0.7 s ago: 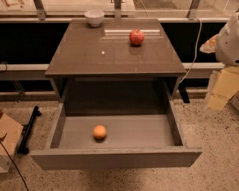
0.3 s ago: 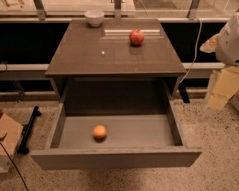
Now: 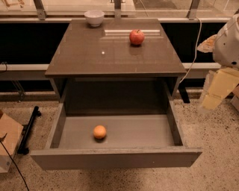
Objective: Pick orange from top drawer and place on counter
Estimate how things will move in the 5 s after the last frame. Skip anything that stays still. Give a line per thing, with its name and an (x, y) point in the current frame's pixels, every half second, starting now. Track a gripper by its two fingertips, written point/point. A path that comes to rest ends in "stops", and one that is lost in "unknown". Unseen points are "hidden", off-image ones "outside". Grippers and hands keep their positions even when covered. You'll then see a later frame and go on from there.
robot gripper: (203, 111)/(198, 48) (185, 112)/(182, 54) (170, 116)/(169, 61) (153, 119)/(156, 68) (130, 119)/(135, 75) (115, 126)/(122, 84) (104, 133)/(112, 94) (96, 139)/(106, 102) (93, 143)/(104, 108) (92, 146)/(104, 113) (93, 142)/(102, 118)

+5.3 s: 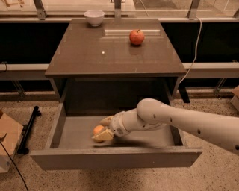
orange: (100, 132) (102, 130) (108, 122) (122, 108) (133, 88) (138, 69) (134, 56) (129, 56) (126, 62) (122, 61) (122, 61)
robot gripper: (93, 138)/(100, 123) (97, 134)/(102, 122) (103, 127)/(107, 115) (118, 114)/(120, 101) (128, 94)/(130, 81) (133, 75)/(135, 62) (128, 61)/(133, 49) (121, 59)/(128, 50) (118, 63)/(126, 55) (116, 64)/(123, 55) (116, 66)/(124, 55)

